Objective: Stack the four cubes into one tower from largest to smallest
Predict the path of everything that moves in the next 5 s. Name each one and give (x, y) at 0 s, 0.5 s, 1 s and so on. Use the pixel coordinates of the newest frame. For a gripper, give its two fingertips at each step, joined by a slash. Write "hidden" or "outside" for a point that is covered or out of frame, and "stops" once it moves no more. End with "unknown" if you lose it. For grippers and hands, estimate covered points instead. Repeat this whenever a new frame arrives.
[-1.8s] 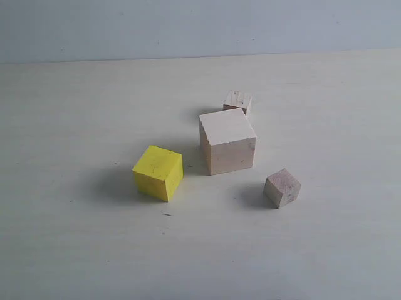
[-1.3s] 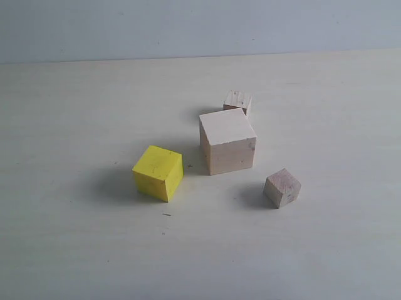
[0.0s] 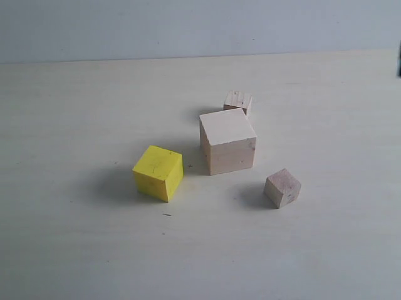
large wooden cube: (227, 141) (227, 141) (222, 142) (218, 142) (202, 142) (179, 142) (177, 142) stops
yellow cube: (158, 173) (158, 173) (158, 173) (158, 173) (156, 175) (152, 178) stops
robot's right gripper: outside (313, 87)/(313, 87) (283, 119)/(283, 119) (259, 141)/(259, 141) (216, 129)/(216, 129) (204, 141)/(204, 141) (202, 139)/(202, 139) (202, 140)/(202, 140) (201, 132)/(201, 132) stops

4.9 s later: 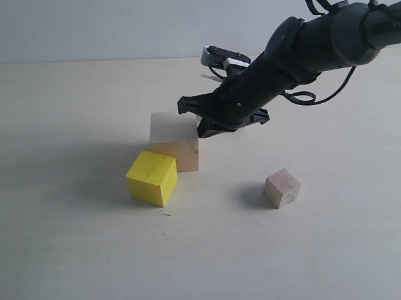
robot's left gripper: outside outside outside outside outside outside (94, 82)/(94, 82) (63, 90)/(113, 105) (94, 117)/(147, 129) (123, 144)/(172, 156) (129, 142)/(177, 154)
robot's right gripper: (199, 133)/(200, 133) (238, 43)/(239, 43) (312, 1)/(312, 1) (395, 28)/(395, 28) outside outside outside outside stops

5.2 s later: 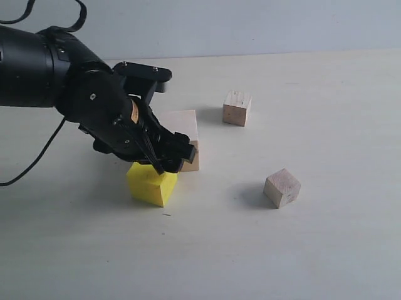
yellow cube: (152, 178) (152, 179) (142, 176) (102, 149) (131, 87) (157, 87) (168, 100) (171, 106) stops
robot's left gripper: (134, 152)/(181, 165) (133, 168)/(178, 183) (136, 172)/(171, 184) (89, 116)/(117, 149) (114, 46)/(159, 55) (142, 83)/(185, 84) (148, 97)/(189, 96) (154, 106)/(193, 102) (152, 104)/(191, 101) (147, 104)/(186, 101) (151, 104)/(190, 100)

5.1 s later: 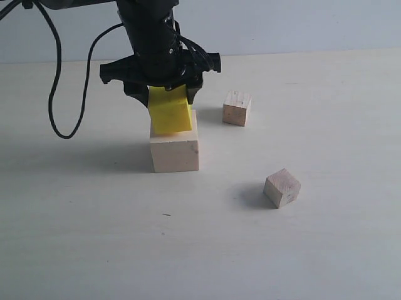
robot's left gripper: (151, 104)/(191, 99) (151, 104)/(191, 99) (151, 104)/(190, 99) (152, 106)/(192, 102) (149, 107)/(195, 102) (151, 105)/(197, 101) (152, 104)/(198, 101) (145, 100)/(192, 98) (134, 73)/(184, 77) (184, 70)/(185, 70) (116, 110)/(117, 110)

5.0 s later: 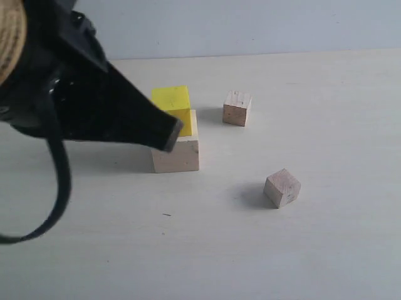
robot's left gripper: (116, 110)/(117, 110) (60, 65)/(61, 65) outside (37, 34)/(38, 35) stops
robot's right gripper: outside (332, 80)/(332, 80) (305, 58)/(305, 58) (270, 96)/(270, 96) (245, 104)/(263, 74) (243, 63)/(267, 38) (237, 58)/(269, 49) (226, 66)/(257, 60) (217, 79)/(247, 83) (216, 72)/(246, 80) (224, 80)/(253, 88)

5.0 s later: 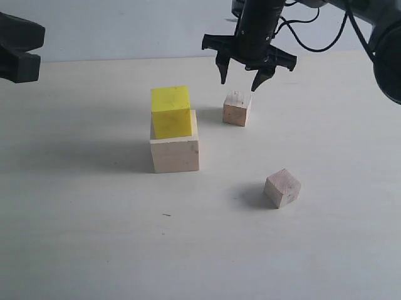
small wooden cube: (237, 108) (237, 108) (237, 108) (239, 101) (240, 70) (238, 56) (215, 63) (191, 71) (173, 77) (173, 80) (174, 83)
robot's left gripper: (37, 32)/(37, 32) (37, 32)/(37, 32) (37, 32)/(37, 32) (37, 32)/(37, 32) (37, 33)/(37, 33) (36, 38)/(37, 38) (36, 42)/(36, 42) stops
robot's right gripper: (224, 80)/(253, 88) (223, 91)/(254, 99) (223, 105)/(253, 112) (224, 106)/(251, 110) (223, 58)/(253, 62) (214, 42)/(248, 46) (154, 56)/(193, 58) (148, 66)/(187, 68) (150, 75)/(188, 77) (150, 75)/(188, 77) (151, 81)/(188, 82)

